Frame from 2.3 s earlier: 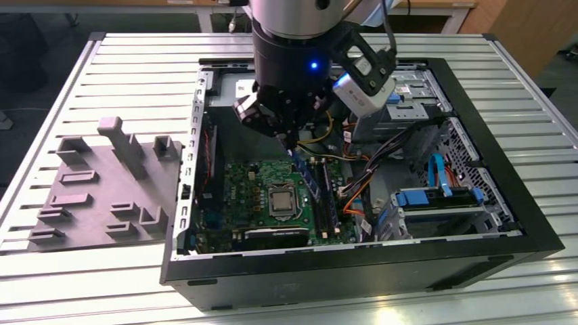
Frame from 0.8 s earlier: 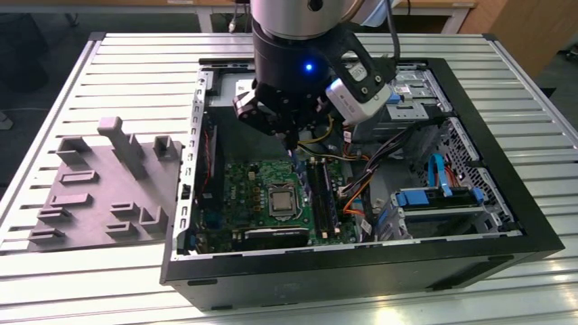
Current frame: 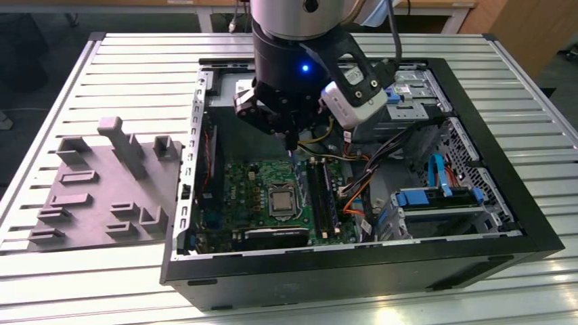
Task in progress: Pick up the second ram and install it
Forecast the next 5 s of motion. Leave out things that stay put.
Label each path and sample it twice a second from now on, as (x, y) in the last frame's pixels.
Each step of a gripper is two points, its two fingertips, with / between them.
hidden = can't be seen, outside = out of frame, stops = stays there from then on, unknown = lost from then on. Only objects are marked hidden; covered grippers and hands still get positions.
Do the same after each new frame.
blue RAM stick: (294, 162) (294, 162) (293, 162) (292, 162) (294, 163) (297, 163) (300, 163) (303, 164) (307, 165) (311, 166) (313, 168)
gripper: (292, 148)/(290, 148) (292, 148)/(291, 148) (292, 149)/(291, 149) (293, 149)/(291, 149) (293, 149)/(291, 149) (294, 149)/(293, 149) (298, 149)/(297, 149) (303, 149)/(302, 149) (307, 149)/(306, 149) (310, 150)/(309, 150) (313, 151)/(311, 151)

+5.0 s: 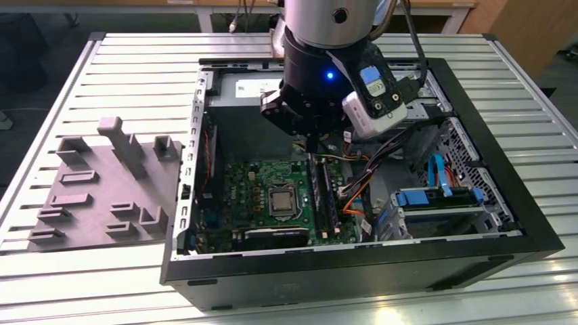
blue RAM stick: (313, 168) (316, 170) (317, 171) (319, 172) (320, 173) (321, 174) (322, 174) (323, 175) stops
gripper: (313, 151)/(311, 151) (315, 152)/(313, 152) (316, 153)/(315, 153) (317, 154)/(316, 154) (318, 154)/(317, 154) (319, 155)/(318, 155) (320, 155)/(319, 155) stops

